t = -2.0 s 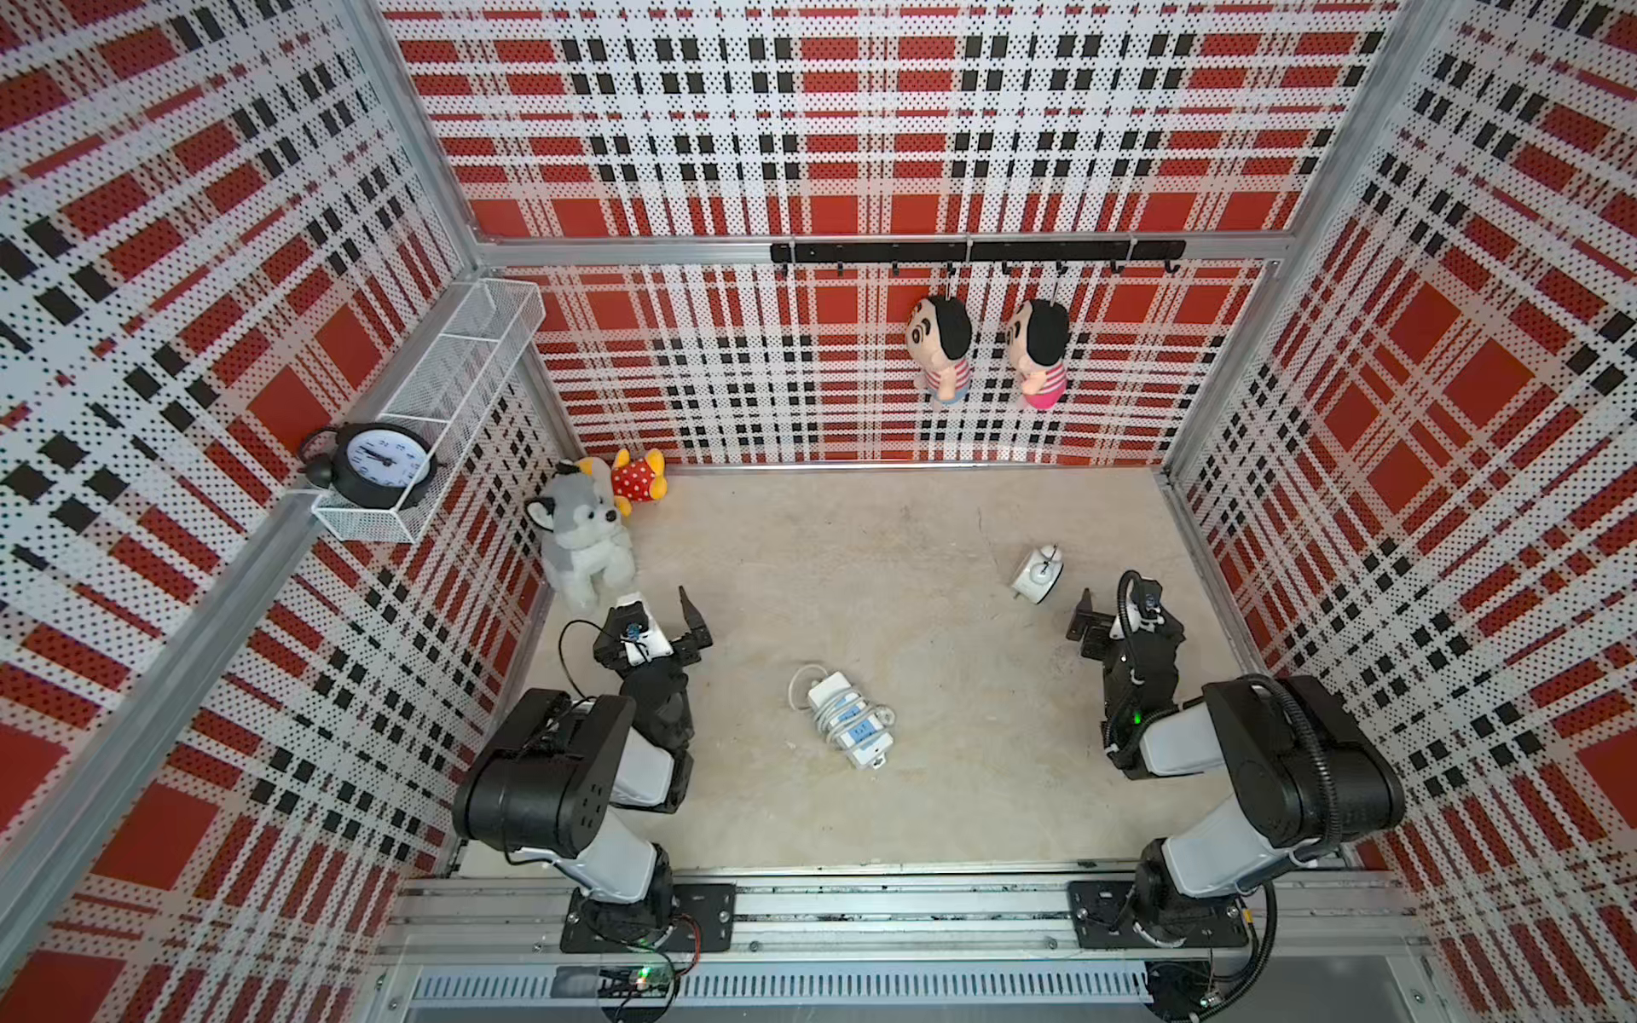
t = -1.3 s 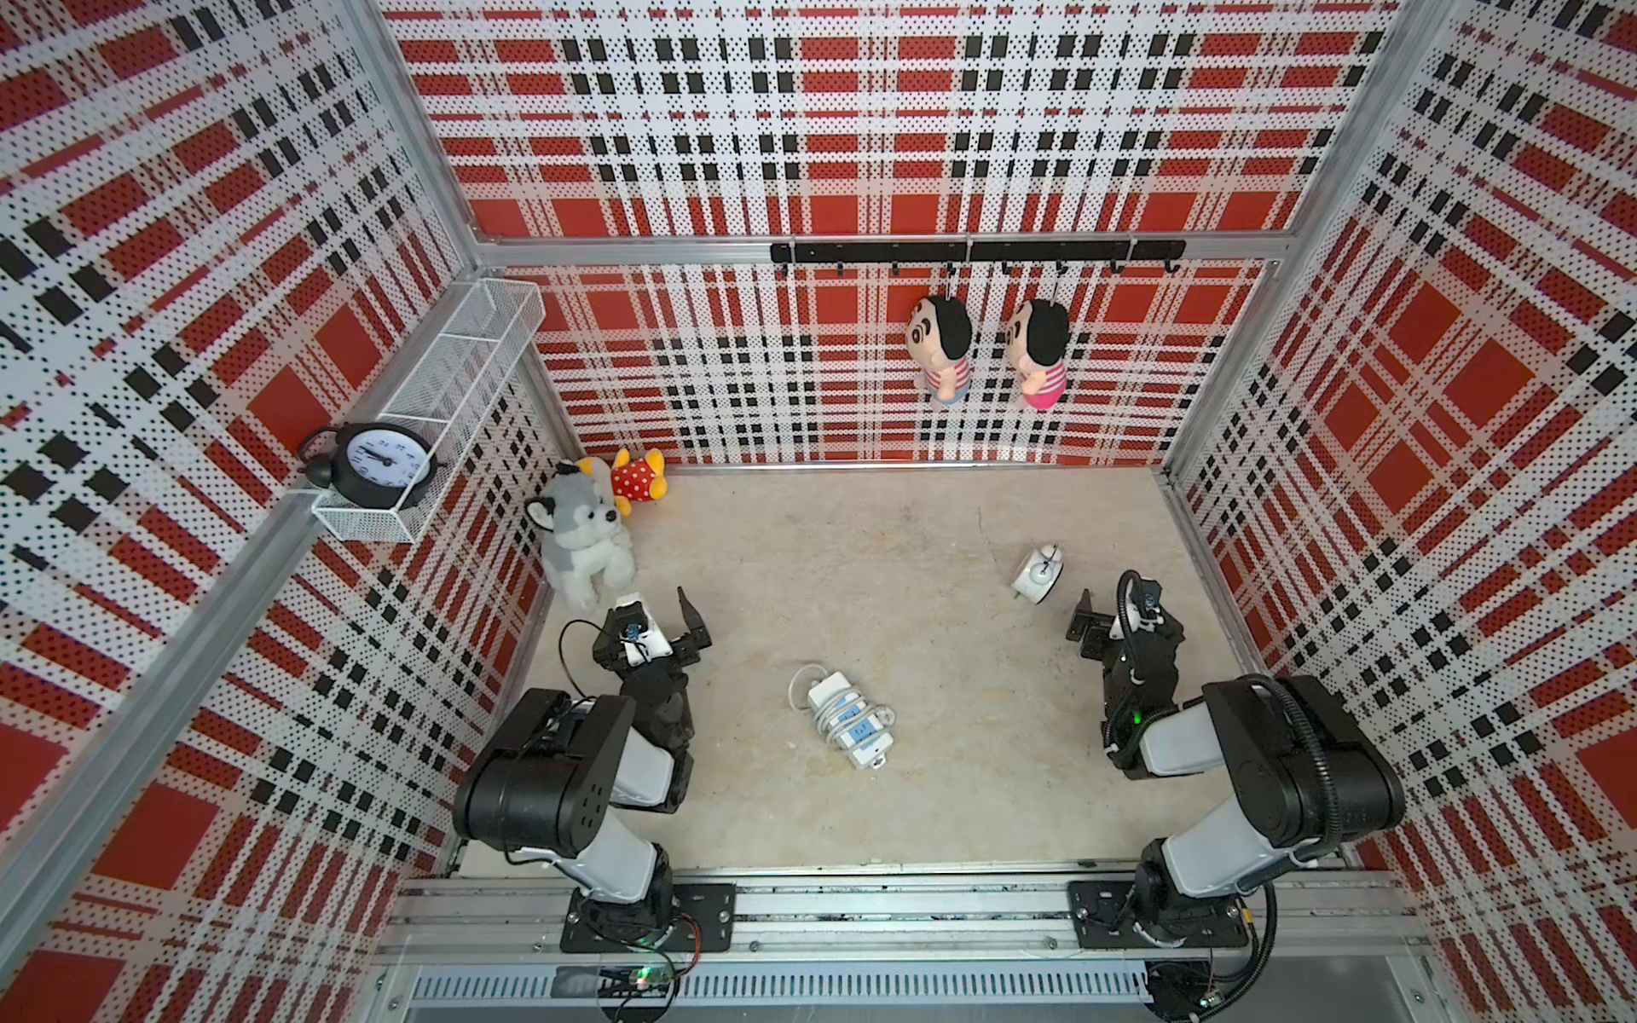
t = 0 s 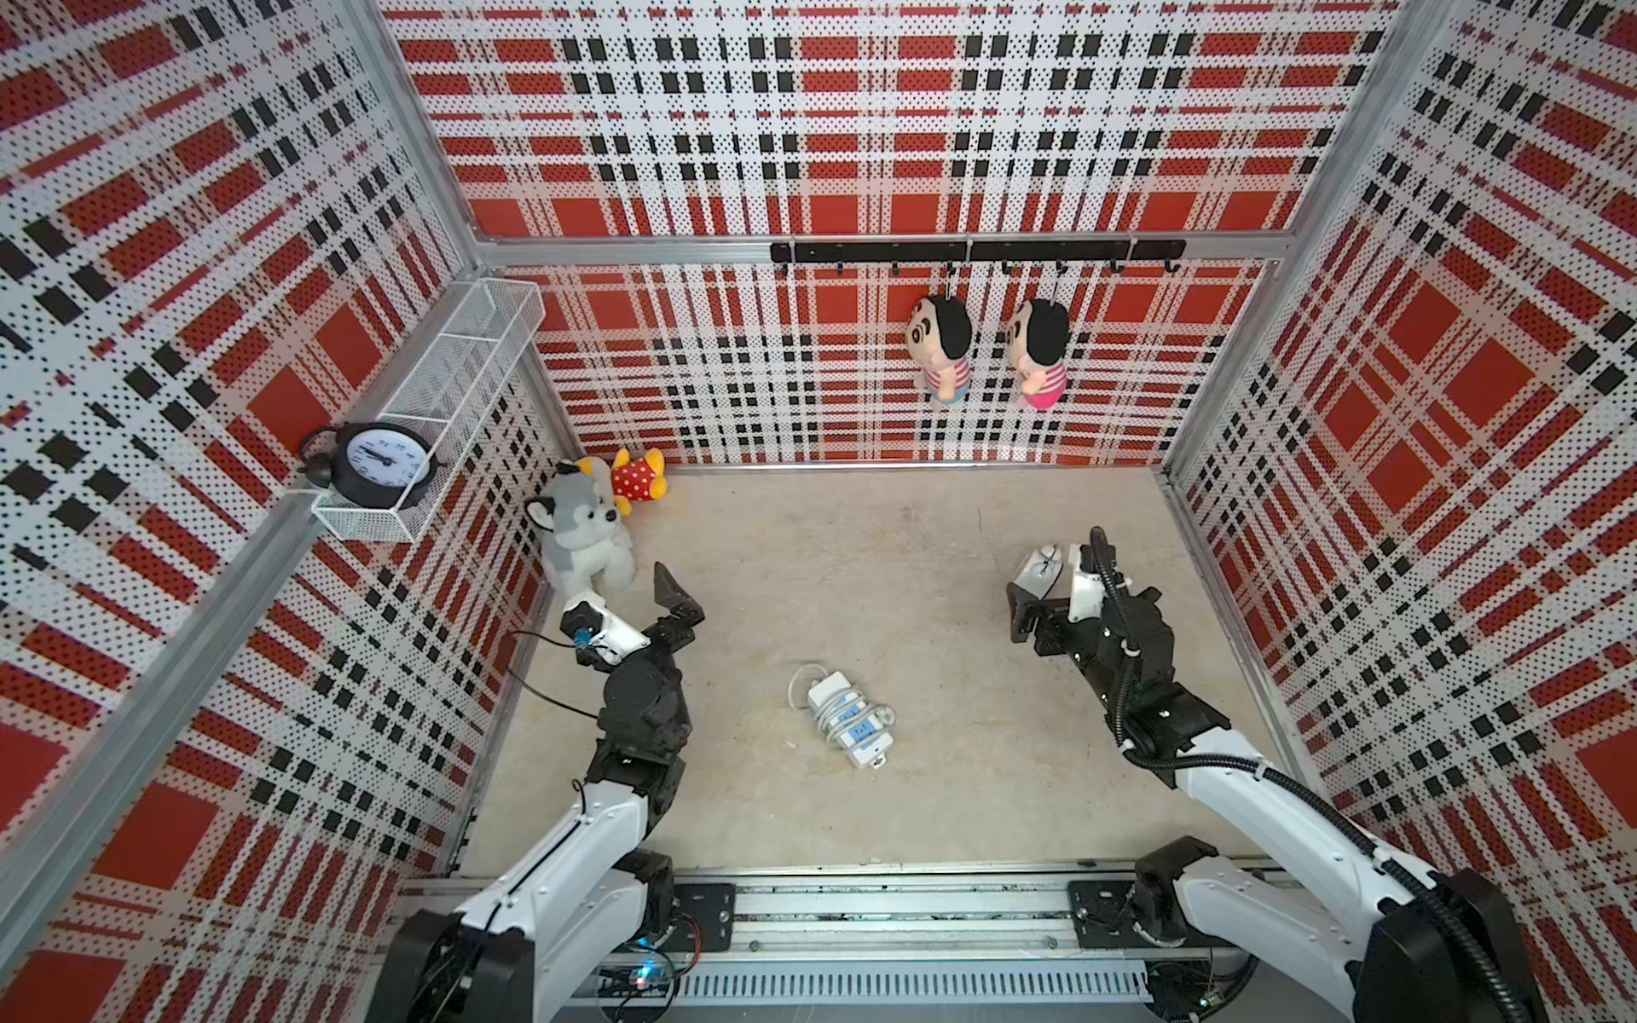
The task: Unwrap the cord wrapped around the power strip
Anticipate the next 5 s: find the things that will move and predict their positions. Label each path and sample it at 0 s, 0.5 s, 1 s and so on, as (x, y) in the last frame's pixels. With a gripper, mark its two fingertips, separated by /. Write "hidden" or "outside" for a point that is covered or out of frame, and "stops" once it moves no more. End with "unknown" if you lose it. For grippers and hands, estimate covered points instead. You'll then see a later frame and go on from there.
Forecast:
white and blue power strip with cord: (849, 719) (849, 719) (849, 719) (849, 719) (849, 719) (849, 719) (849, 719) (849, 719) (846, 715) (850, 698) (859, 671)
robot's left gripper: (604, 603)/(663, 567) (623, 630)/(667, 591) (726, 690)/(774, 656) (783, 738)/(837, 702) (817, 730)/(875, 694) (818, 735)/(877, 704) (816, 737)/(876, 709) (824, 735)/(874, 712) (816, 732)/(866, 711) (818, 694)/(873, 685) (825, 653)/(878, 661)
robot's right gripper: (1011, 587)/(1074, 582) (977, 628)/(1036, 622) (978, 636)/(1038, 633) (975, 646)/(1034, 643) (985, 653)/(1046, 650) (989, 657)/(1050, 655) (988, 655)/(1049, 653) (988, 655)/(1049, 653) (990, 655)/(1051, 653) (995, 653)/(1056, 650) (950, 666)/(990, 650)

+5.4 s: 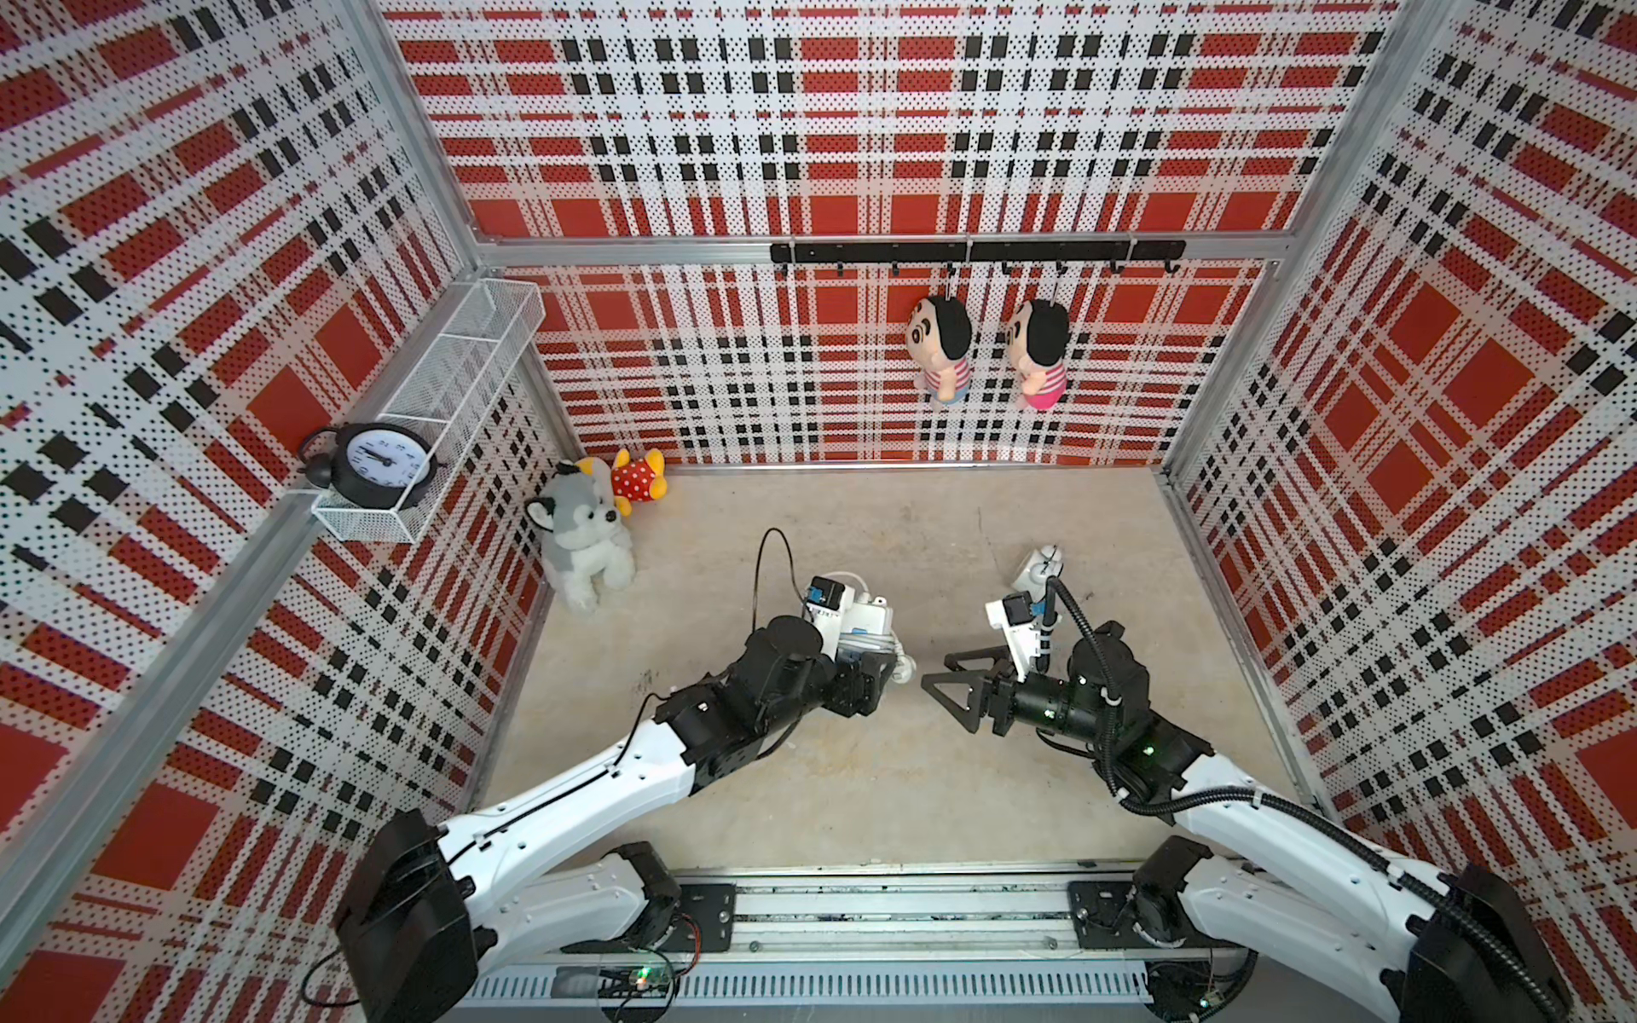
white and blue power strip with cord: (867, 650) (869, 650) (862, 696) (862, 719) (862, 719) (862, 716) (860, 712) (858, 709) (857, 702) (861, 680) (879, 644)
robot's left gripper: (843, 643)/(893, 659) (852, 641)/(900, 659) (842, 687)/(890, 699) (839, 709)/(887, 729) (834, 703)/(892, 729) (826, 709)/(885, 735) (820, 720)/(875, 747) (824, 720)/(867, 741) (817, 715)/(859, 734) (827, 687)/(870, 705) (850, 640)/(890, 661)
robot's right gripper: (922, 682)/(944, 663) (903, 682)/(919, 669) (914, 672)/(943, 665) (929, 677)/(963, 674) (931, 677)/(966, 675) (932, 678)/(967, 675) (933, 680)/(969, 676) (933, 681)/(969, 678) (931, 683)/(968, 679) (933, 682)/(971, 677) (974, 653)/(1022, 634)

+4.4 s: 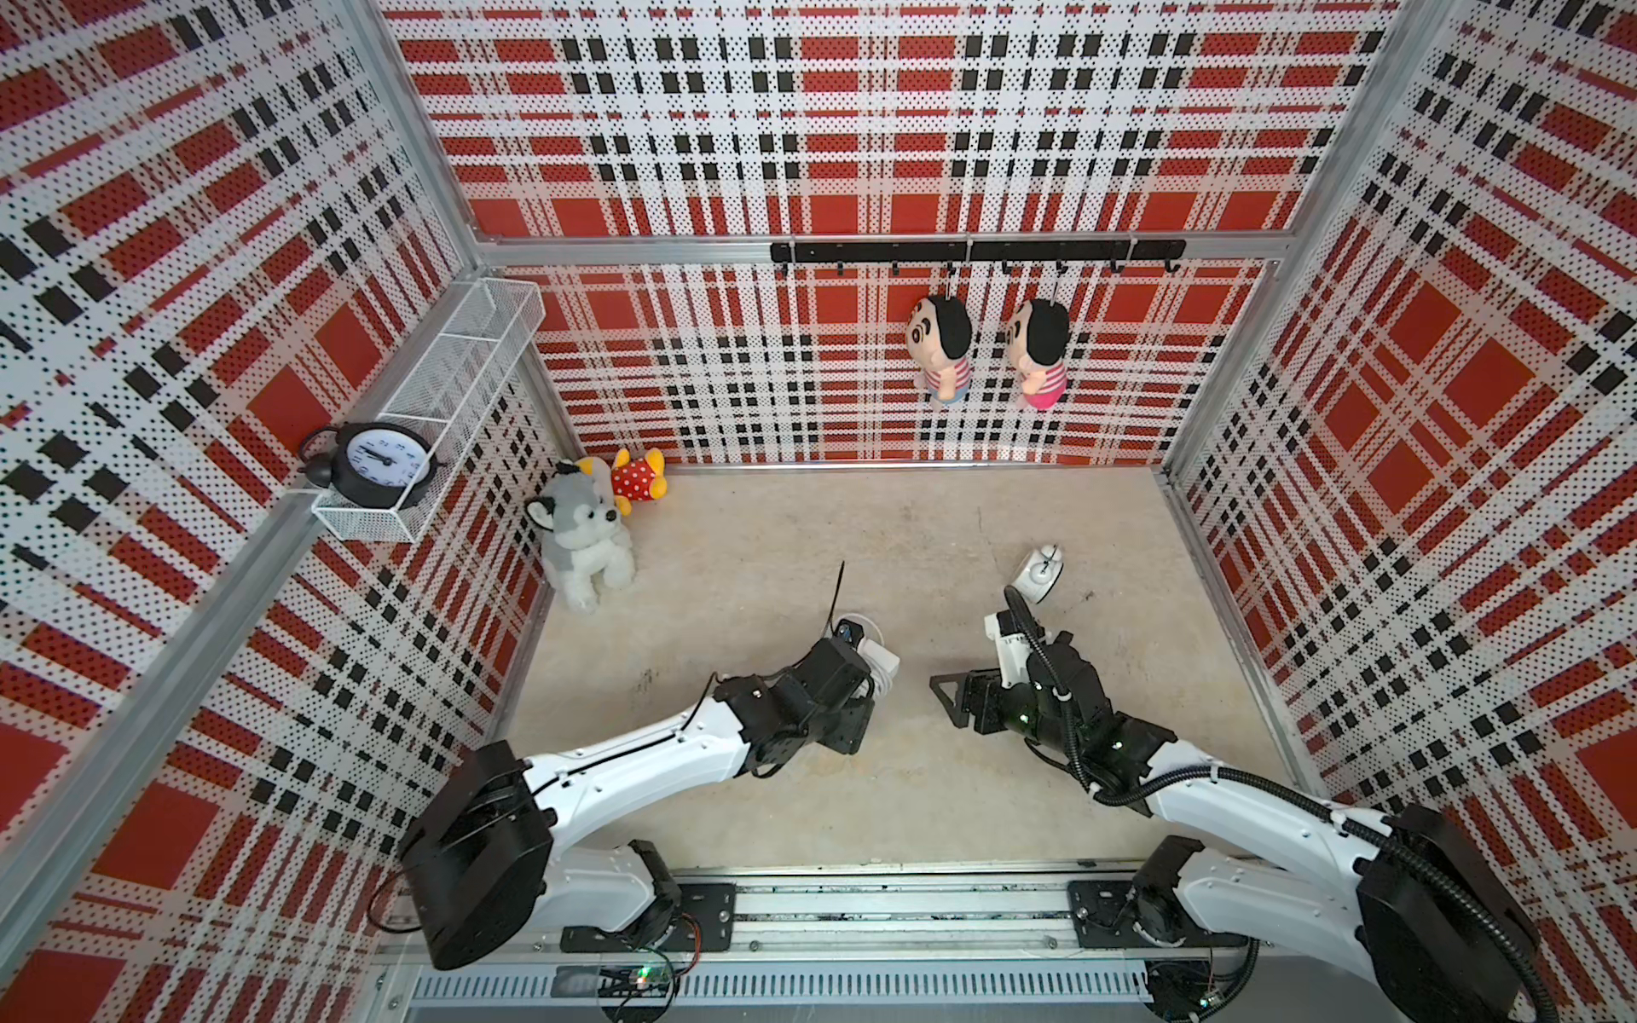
white and blue power strip with cord: (857, 688) (877, 650) (886, 624) (893, 606) (895, 614) (894, 614) (893, 614) (895, 616) (900, 619) (898, 610) (896, 605)
robot's left gripper: (822, 696)/(865, 714) (845, 653)/(887, 673) (858, 607)/(895, 629) (867, 618)/(897, 641) (861, 623)/(889, 644) (859, 618)/(890, 640) (864, 619)/(895, 644) (869, 621)/(901, 648) (873, 624)/(908, 655) (831, 584)/(888, 613) (821, 651)/(839, 630)
robot's right gripper: (932, 683)/(969, 678) (957, 667)/(1005, 649) (972, 674)/(1010, 628) (932, 636)/(960, 583) (931, 662)/(956, 603) (970, 592)/(983, 586) (939, 587)/(944, 615) (937, 585)/(939, 607) (935, 590)/(935, 606) (932, 583)/(930, 599) (933, 576)/(933, 591)

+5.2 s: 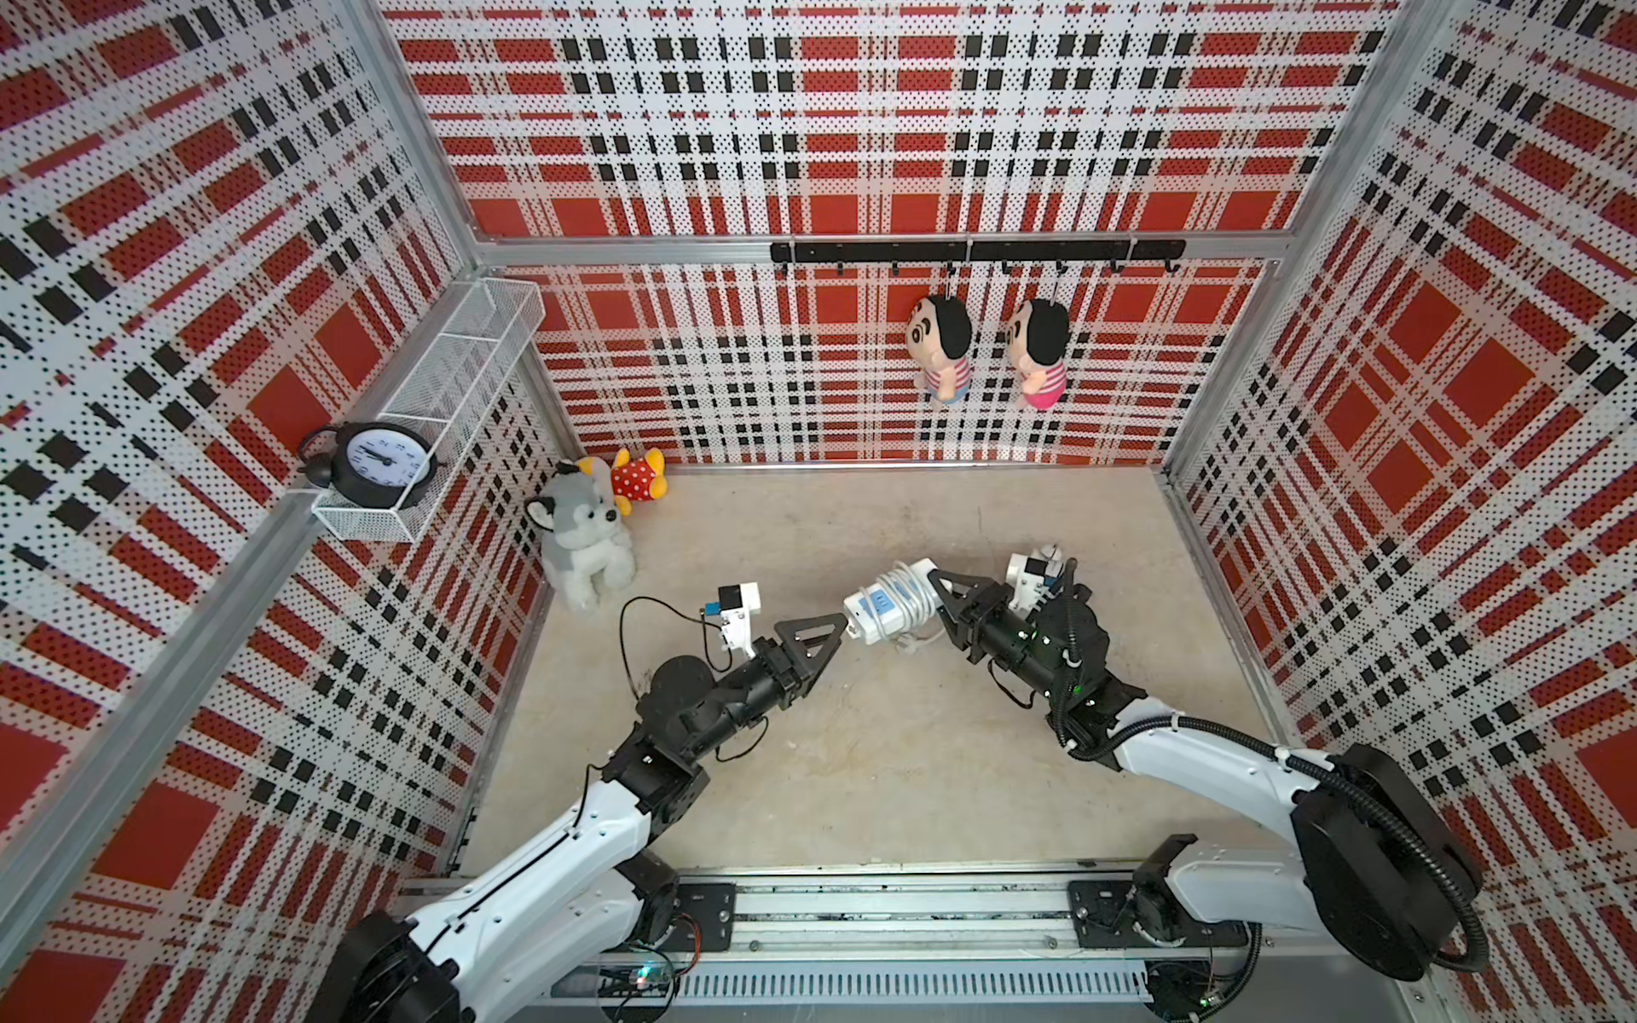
white and blue power strip with cord: (895, 604) (893, 601) (884, 599) (876, 597) (875, 601) (870, 581) (880, 596) (884, 602) (872, 601) (848, 566) (848, 509)
robot's left gripper: (838, 638)/(844, 619) (846, 633)/(849, 611) (856, 620)/(860, 604) (857, 614)/(859, 602) (853, 615)/(854, 603) (846, 595)/(845, 583) (850, 608)/(850, 597) (853, 614)/(852, 604) (845, 620)/(845, 612) (826, 580)/(828, 569) (809, 513)/(811, 503)
robot's right gripper: (931, 575)/(930, 590) (931, 574)/(930, 588) (925, 569)/(923, 583) (909, 566)/(907, 580) (969, 551)/(985, 568) (973, 621)/(1019, 574) (930, 634)/(949, 587) (928, 603)/(932, 595) (951, 562)/(954, 558) (1001, 598)/(1005, 594) (1001, 620)/(1003, 617)

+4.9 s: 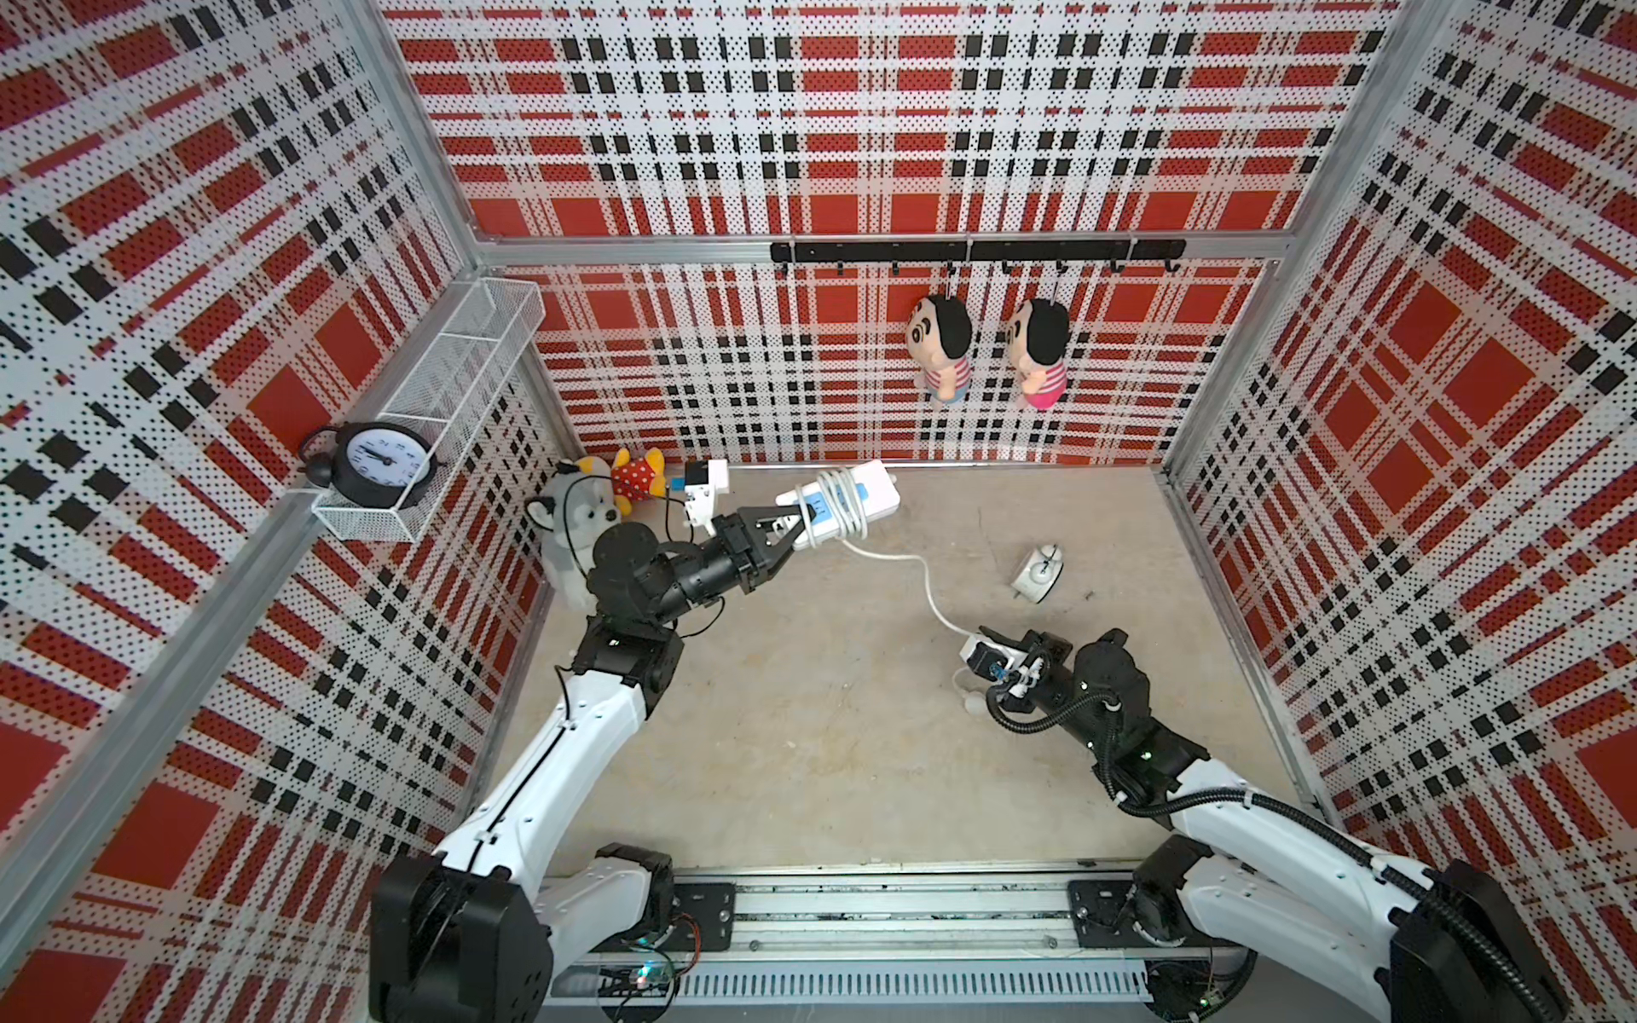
white and blue power strip with cord: (836, 504) (881, 522) (888, 534) (884, 547) (885, 562) (892, 574) (885, 597) (841, 535) (823, 497) stops
robot's left gripper: (811, 522)/(812, 512) (840, 521)/(839, 513) (860, 546)/(857, 537) (852, 562)/(850, 553) (856, 575)/(854, 567) (861, 587)/(860, 580) (854, 608)/(853, 602) (812, 568)/(811, 560) (791, 502)/(789, 496) (796, 505)/(793, 499) (805, 515)/(801, 510)
robot's right gripper: (980, 634)/(983, 630) (1099, 563)/(1103, 561) (1028, 644)/(1045, 630) (967, 686)/(1009, 627) (924, 672)/(954, 620) (925, 613)/(938, 589) (933, 566)/(935, 563) (1007, 560)/(1010, 557) (948, 650)/(950, 647) (924, 659)/(953, 620) (959, 587)/(1011, 577)

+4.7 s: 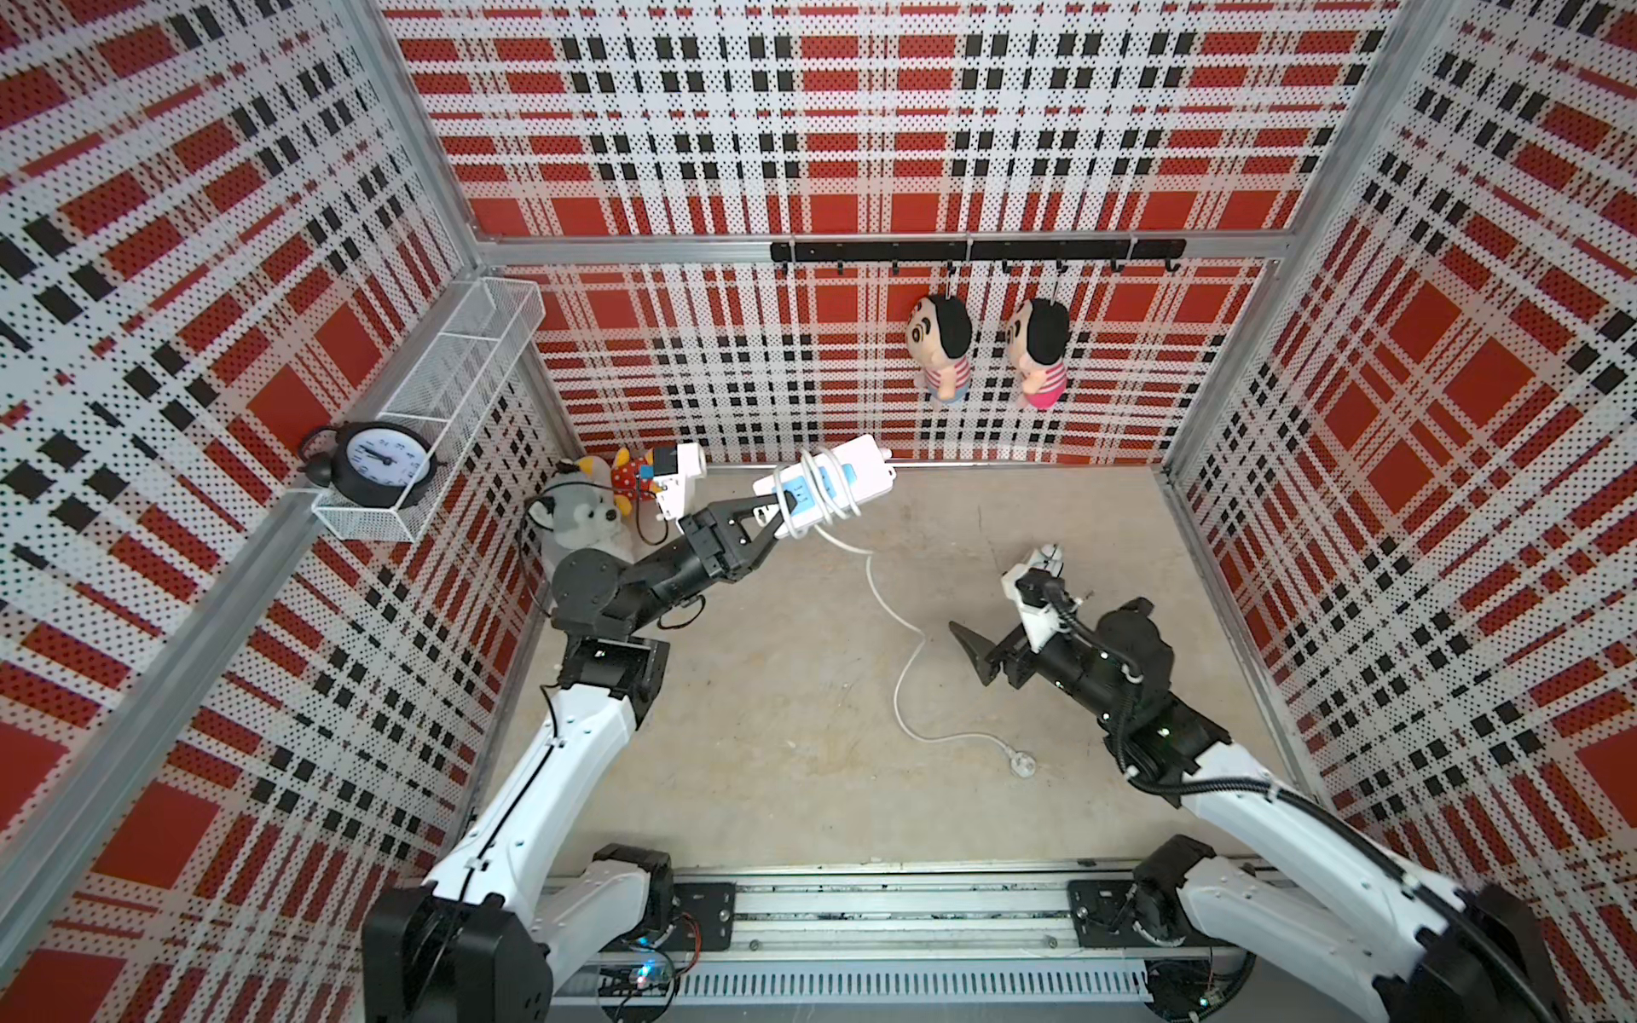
white and blue power strip with cord: (826, 486) (834, 499) (840, 510) (841, 512) (839, 514) (844, 518) (882, 571) (890, 584) (890, 586) (889, 588) (884, 599)
robot's left gripper: (796, 506)/(793, 500) (809, 523)/(806, 518) (809, 527)/(806, 522) (809, 531)/(806, 527) (807, 532)/(803, 529) (809, 533)/(806, 529) (856, 594)/(854, 587) (858, 596)/(856, 590) (858, 599)/(856, 593) stops
robot's right gripper: (950, 627)/(1001, 581) (925, 610)/(950, 638) (902, 601)/(902, 645) (893, 622)/(893, 633) (898, 421)/(897, 424) (924, 547)/(924, 550) (953, 615)/(956, 620) (978, 578)/(1001, 595) (931, 650)/(960, 603) (884, 649)/(894, 613) (892, 594)/(894, 590)

